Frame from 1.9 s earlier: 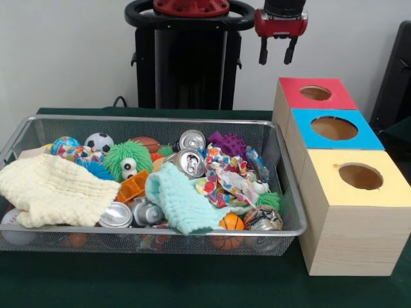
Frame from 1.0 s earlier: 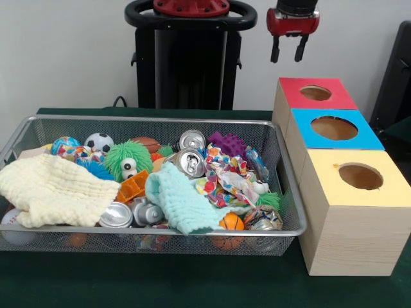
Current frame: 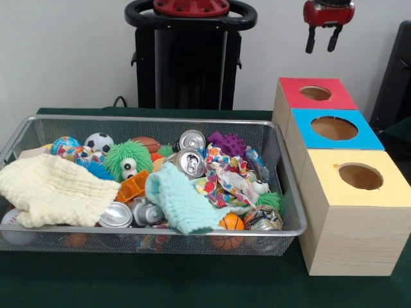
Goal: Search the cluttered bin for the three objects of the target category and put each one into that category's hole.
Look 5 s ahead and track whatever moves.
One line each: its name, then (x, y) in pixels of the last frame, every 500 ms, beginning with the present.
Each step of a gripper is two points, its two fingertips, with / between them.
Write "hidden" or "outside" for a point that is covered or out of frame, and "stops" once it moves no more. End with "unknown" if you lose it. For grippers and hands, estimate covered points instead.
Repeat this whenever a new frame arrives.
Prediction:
gripper: (325, 50)/(309, 52) (330, 49)/(315, 51) (332, 53)/(315, 55) (344, 65)/(327, 67) (354, 74)/(336, 76) (360, 81)/(341, 83) (366, 91)/(346, 93) (376, 102)/(356, 105) (388, 106)/(366, 109) (399, 109)/(377, 112) (401, 110)/(379, 113)

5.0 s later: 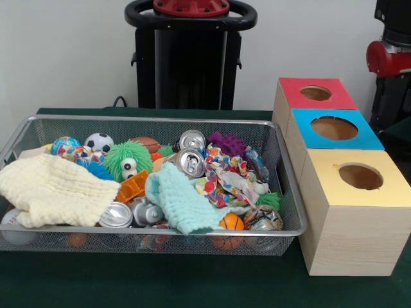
gripper: (401, 110)/(379, 113) (401, 111)/(378, 114) (405, 111)/(382, 115) (409, 112)/(386, 115) (395, 110)/(371, 113) (370, 106)/(344, 108) (341, 94)/(315, 95) (314, 86)/(288, 86) (306, 84)/(281, 85) (306, 86)/(281, 86) (311, 92)/(287, 93)

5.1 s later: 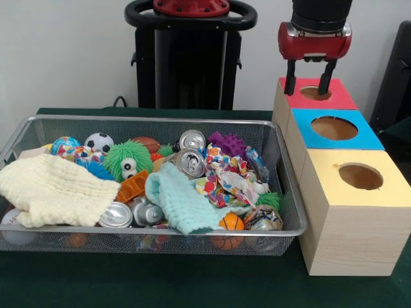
gripper: (315, 93)/(291, 94) (327, 102)/(303, 104) (346, 114)/(321, 117) (364, 124)/(338, 127) (370, 132)/(343, 135) (378, 143)/(350, 146) (395, 165)/(366, 169) (395, 159)/(366, 163) (381, 140)/(352, 144) (366, 127)/(337, 130) (355, 118)/(327, 121)

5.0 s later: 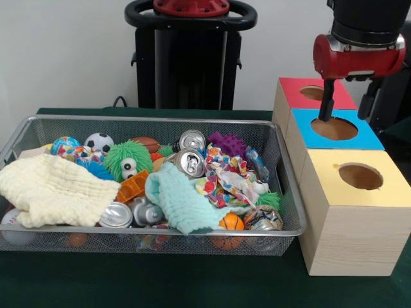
gripper: (355, 118)/(327, 121) (340, 106)/(312, 108) (304, 95)/(276, 96) (284, 90)/(255, 90) (275, 85)/(245, 85) (277, 86)/(247, 86) (255, 80)/(226, 80) (232, 74)/(203, 72) (229, 75)/(200, 73) (230, 83)/(201, 81) (239, 104)/(211, 104)

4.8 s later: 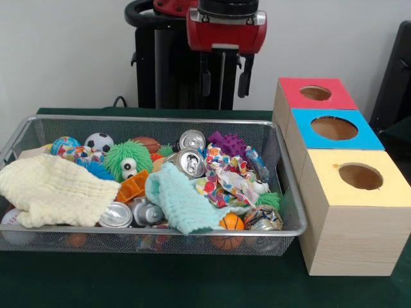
crumpled polka-dot wrapper: (226, 178) (226, 178) (226, 178) (226, 178) (226, 178) (226, 178) (226, 179) (225, 179) (224, 175) (226, 167) (227, 166)
gripper: (235, 95)/(206, 95) (246, 117)/(220, 118) (246, 133)/(221, 134) (246, 138)/(222, 139) (246, 143)/(222, 145) (246, 150)/(223, 151) (240, 158)/(217, 160) (233, 168)/(211, 170) (232, 170)/(210, 172) (237, 155)/(215, 157) (249, 143)/(229, 146)

